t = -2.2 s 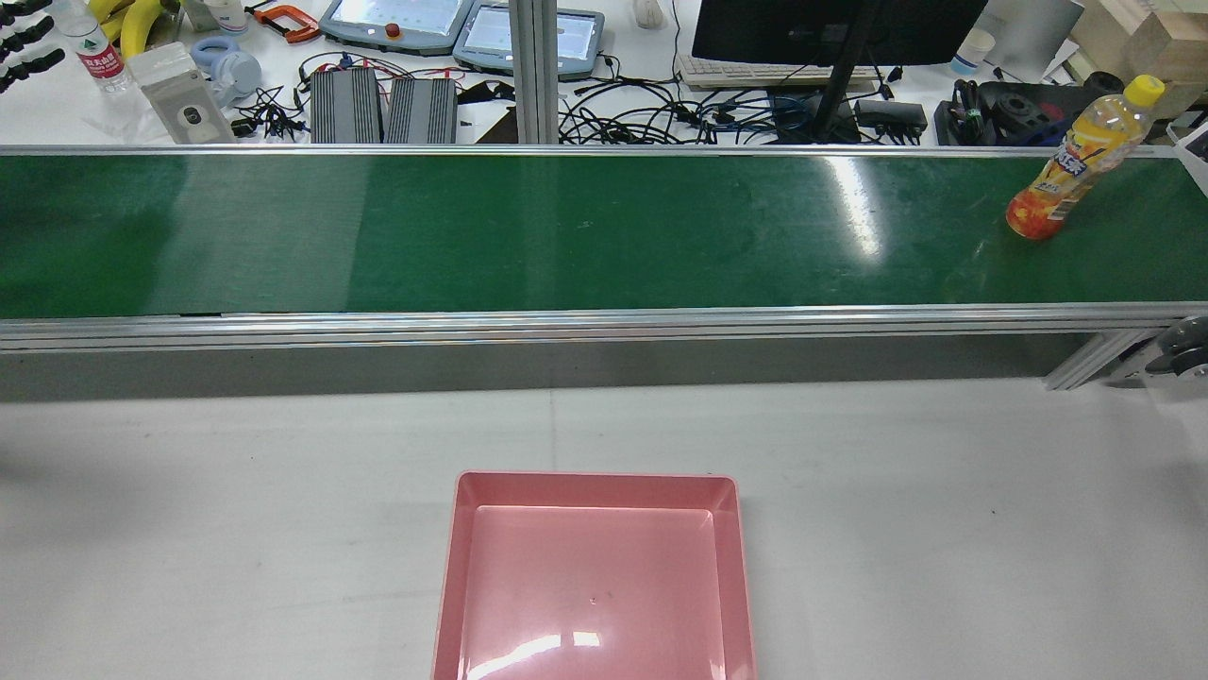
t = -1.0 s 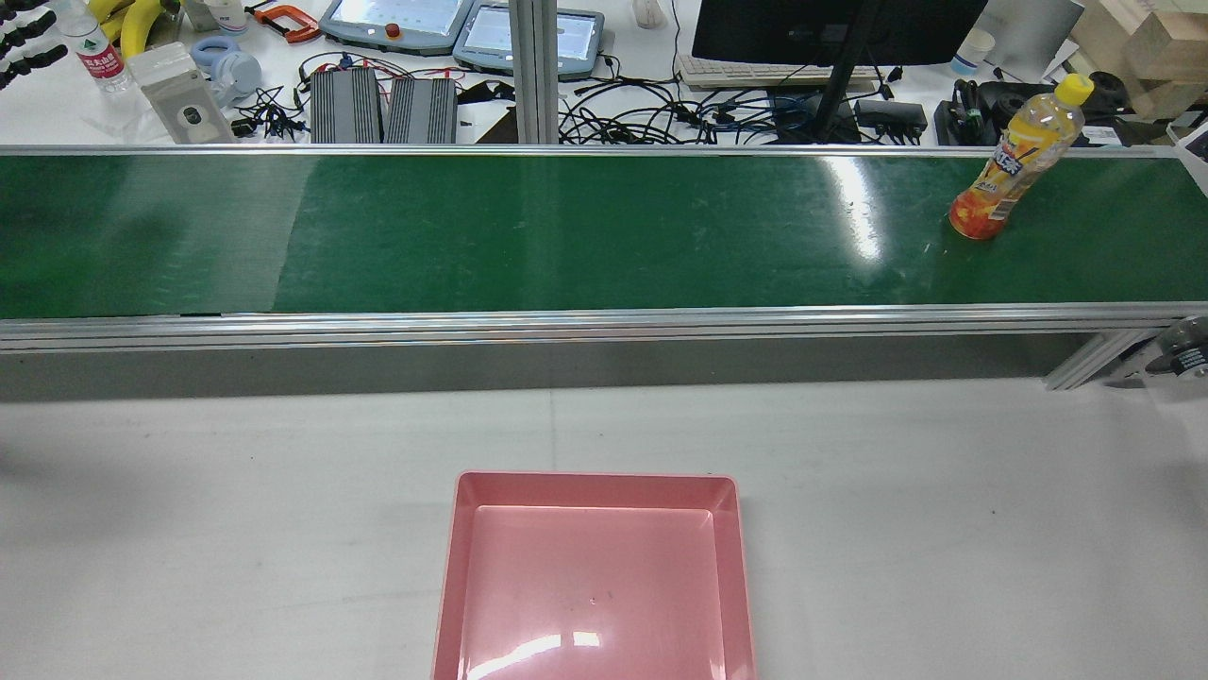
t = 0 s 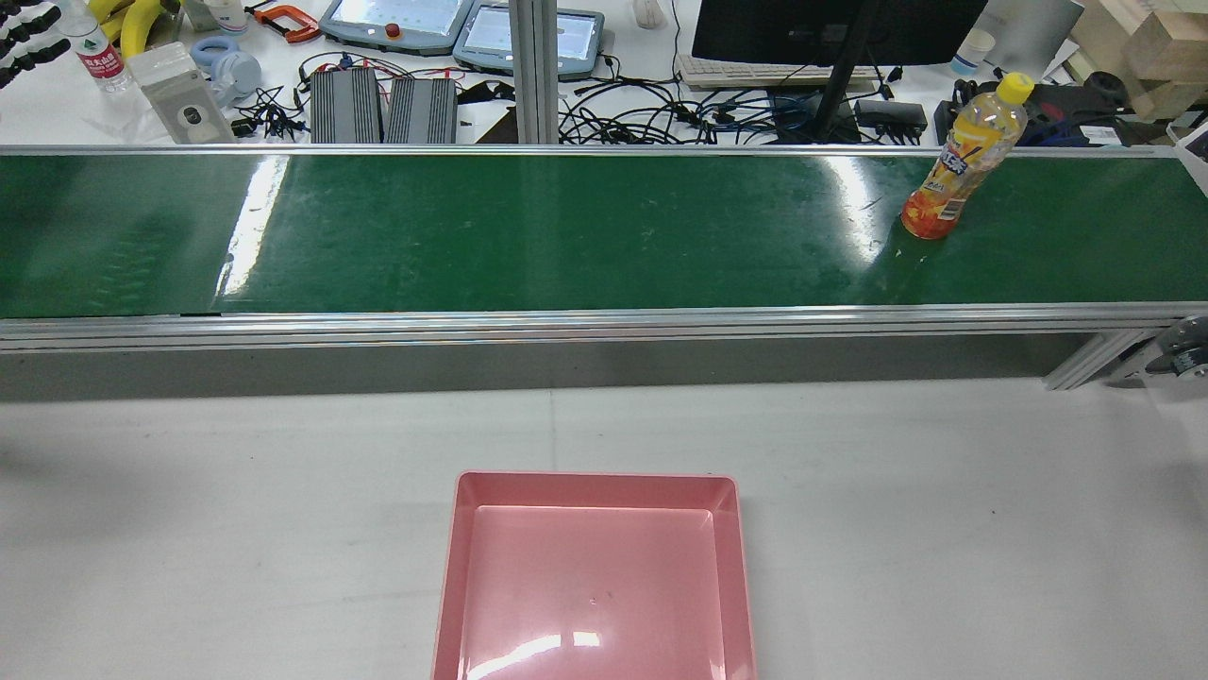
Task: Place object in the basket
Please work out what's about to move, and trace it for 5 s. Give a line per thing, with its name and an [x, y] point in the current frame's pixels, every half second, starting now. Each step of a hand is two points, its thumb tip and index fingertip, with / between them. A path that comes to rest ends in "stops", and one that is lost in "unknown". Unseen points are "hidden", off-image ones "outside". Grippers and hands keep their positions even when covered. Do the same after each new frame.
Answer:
orange drink bottle with yellow cap: [966, 157] [941, 157] [916, 157] [889, 157] [862, 157] [834, 156] [808, 155] [781, 155] [753, 155] [725, 155] [697, 155]
black and white robot hand: [0, 102]/[57, 0] [0, 102]/[57, 0] [0, 102]/[59, 0] [1, 103]/[61, 0] [6, 108]/[62, 0] [13, 113]/[65, 0] [26, 116]/[77, 1] [40, 117]/[90, 2] [41, 116]/[92, 1] [45, 118]/[97, 1] [52, 123]/[107, 4]

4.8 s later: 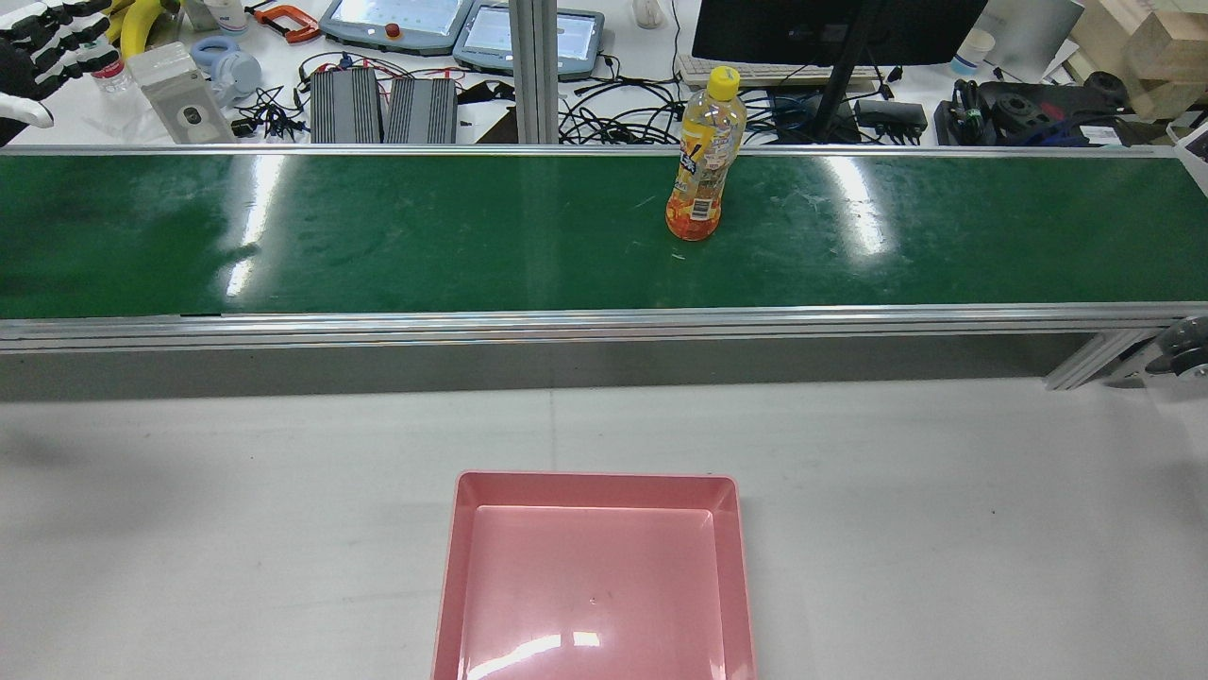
orange drink bottle with yellow cap: [706, 155] [678, 155] [650, 155] [622, 154] [592, 153] [563, 153] [534, 153] [507, 153] [477, 153] [449, 153] [419, 152]
black and white robot hand: [51, 123]/[106, 4] [54, 123]/[111, 5] [59, 124]/[116, 7] [75, 125]/[129, 11] [123, 140]/[174, 28] [124, 139]/[180, 28] [148, 121]/[206, 6] [207, 129]/[268, 11] [276, 151]/[336, 33] [329, 166]/[389, 50] [365, 173]/[429, 55]

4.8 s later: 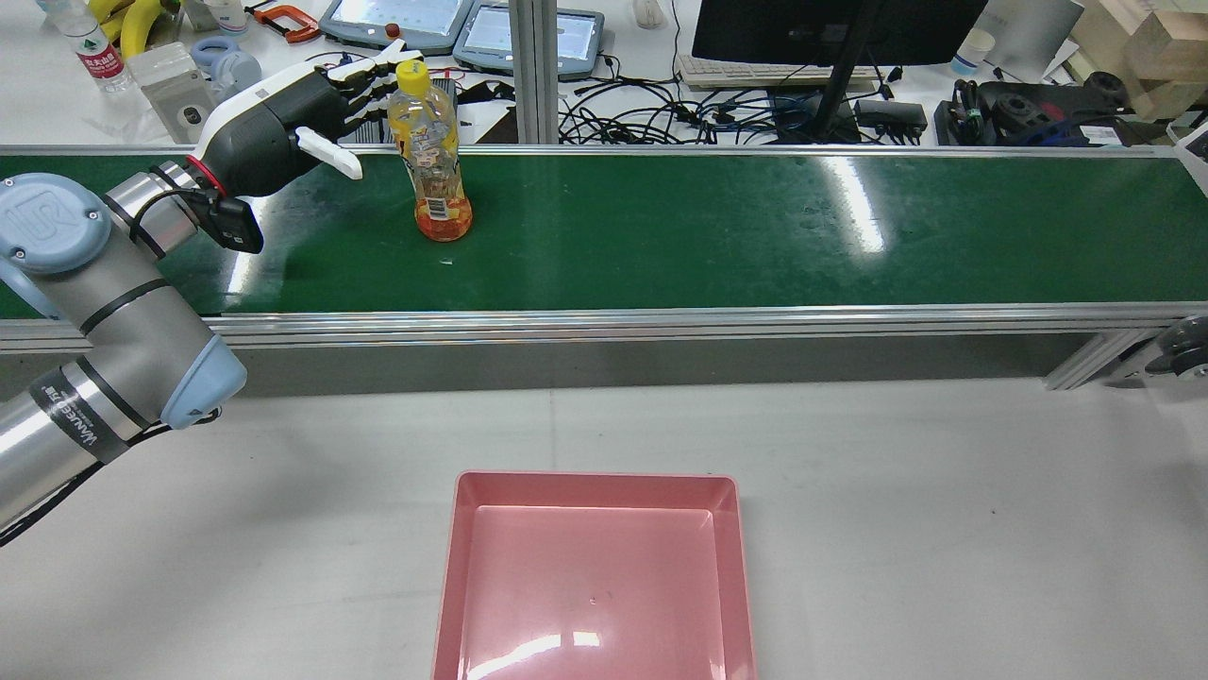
orange drink bottle with yellow cap: [428, 153] [400, 151] [391, 145] [391, 135] [501, 157] [606, 224] [667, 318] [698, 388] [704, 437] [711, 487] [714, 507]
black and white robot hand: [359, 174]/[421, 57] [380, 170]/[446, 53] [419, 170]/[458, 90] [408, 152]/[429, 142] [518, 176]/[539, 166] [623, 249]/[642, 240] [683, 351]/[703, 340] [699, 433]/[734, 388] [680, 500]/[741, 392] [661, 566]/[748, 397] [638, 596]/[754, 387]

